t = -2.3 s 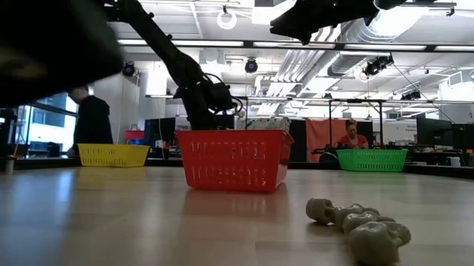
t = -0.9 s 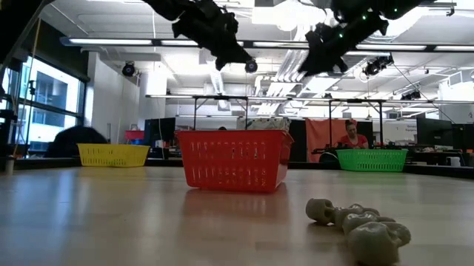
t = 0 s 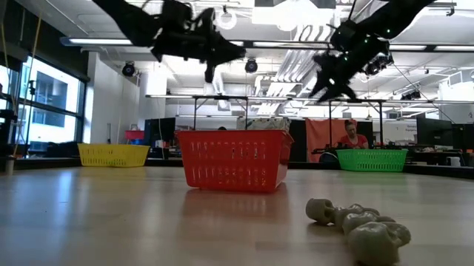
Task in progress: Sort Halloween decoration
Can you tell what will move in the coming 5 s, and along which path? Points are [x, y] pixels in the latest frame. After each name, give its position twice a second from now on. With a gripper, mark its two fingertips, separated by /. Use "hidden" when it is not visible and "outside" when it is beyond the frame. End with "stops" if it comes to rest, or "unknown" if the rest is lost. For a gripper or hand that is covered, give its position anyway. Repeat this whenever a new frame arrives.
small plastic skull: hidden [241, 35] [242, 33] [241, 29] [240, 27] [241, 27] [241, 28] hidden hidden [173, 168] [172, 168]
robot's left gripper: [244, 54]/[244, 53] [244, 36]/[244, 34] [246, 34]/[246, 32] [249, 29]/[249, 27] [249, 29]/[249, 26] [249, 29]/[249, 26] [248, 30]/[248, 27] [246, 36]/[246, 26] [239, 41]/[239, 30] [215, 88]/[218, 79] [179, 131]/[178, 131]
robot's right gripper: [306, 98]/[312, 104] [258, 35]/[259, 38] [245, 25]/[248, 32] [240, 26]/[242, 33] [239, 25]/[240, 29] [239, 27]/[240, 29] [240, 29]/[241, 31] [240, 30]/[241, 31] [244, 38]/[245, 40] [258, 53]/[262, 58] [264, 59]/[269, 65]

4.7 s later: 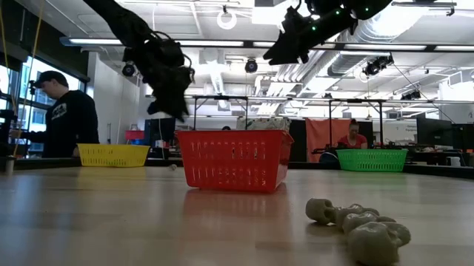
small plastic skull: [173, 168] [172, 168] [172, 168] [172, 166] [173, 160] hidden hidden [235, 17] stops
robot's left gripper: [184, 122]/[188, 117] [175, 147]/[176, 146] [171, 164]/[174, 163] [172, 169]/[173, 169] [178, 153]/[179, 153] [211, 91]/[211, 90] [232, 28]/[231, 27] [239, 18]/[238, 17] stops
robot's right gripper: [263, 58]/[268, 64] [265, 61]/[270, 67] [265, 63]/[271, 69] [265, 63]/[271, 69] [265, 63]/[271, 69] [255, 39]/[257, 49] [242, 20]/[244, 24] [239, 13]/[241, 17] [235, 16]/[237, 19] stops

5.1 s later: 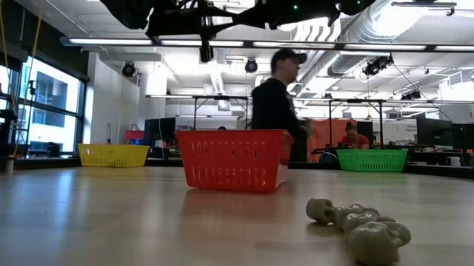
robot's left gripper: [240, 21]/[240, 17] [240, 23]/[240, 16] [240, 23]/[240, 16] [236, 25]/[235, 18] [232, 31]/[232, 24] [220, 63]/[220, 58] [216, 75]/[217, 70] stops
robot's right gripper: [232, 19]/[233, 20] [232, 20]/[233, 21] [233, 22]/[234, 22] [235, 26]/[236, 26] [239, 30]/[239, 31] [261, 40]/[261, 40] [300, 80]/[300, 79] [348, 111]/[349, 111] [357, 142]/[358, 142] [357, 160]/[360, 160] [354, 160]/[361, 160]

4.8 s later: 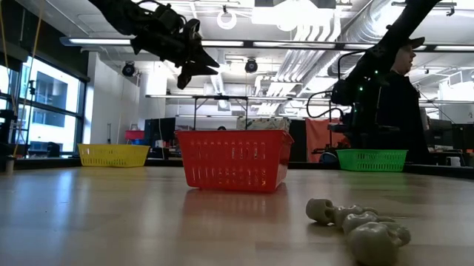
small plastic skull: [350, 219] [350, 219] [350, 219] [350, 219] [350, 219] [350, 219] [350, 219] [350, 219] [348, 219] [342, 218] [336, 218]
robot's left gripper: [218, 72]/[219, 68] [215, 72]/[216, 68] [203, 52]/[204, 48] [204, 46]/[205, 41] [213, 13]/[214, 6] outside outside outside outside stops
robot's right gripper: [355, 160]/[360, 160] [342, 139]/[351, 140] [294, 46]/[299, 54] [274, 18]/[276, 28] outside outside outside [294, 88]/[361, 120] [302, 215]/[363, 219] [288, 216]/[338, 219] [304, 230]/[342, 230]

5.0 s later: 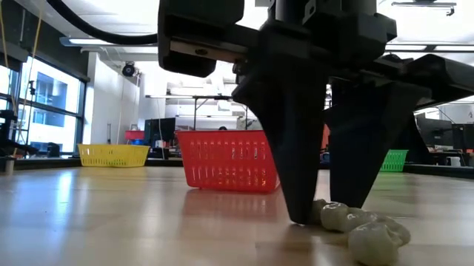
robot's right gripper: [304, 230]/[342, 230] [319, 231]/[330, 231] [318, 232]/[328, 232] [307, 218]/[317, 218] [282, 157]/[292, 160] outside outside outside outside [288, 10]/[290, 11] [330, 65]/[332, 65]

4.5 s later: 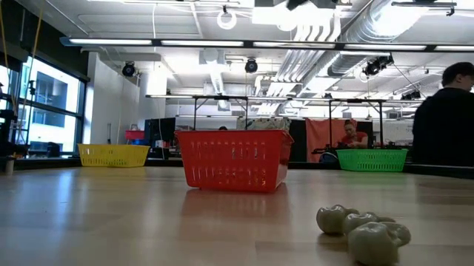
robot's left gripper: outside outside [209, 15]/[209, 15] [204, 25]/[204, 25] stops
robot's right gripper: [288, 10]/[290, 11] [330, 65]/[332, 65] [350, 102]/[351, 101] [365, 142]/[367, 142] [369, 156]/[371, 156] [369, 165]/[371, 164] [368, 165]/[370, 165] [363, 166]/[371, 164] [347, 146]/[357, 146] [276, 63]/[279, 71] outside/[247, 5]

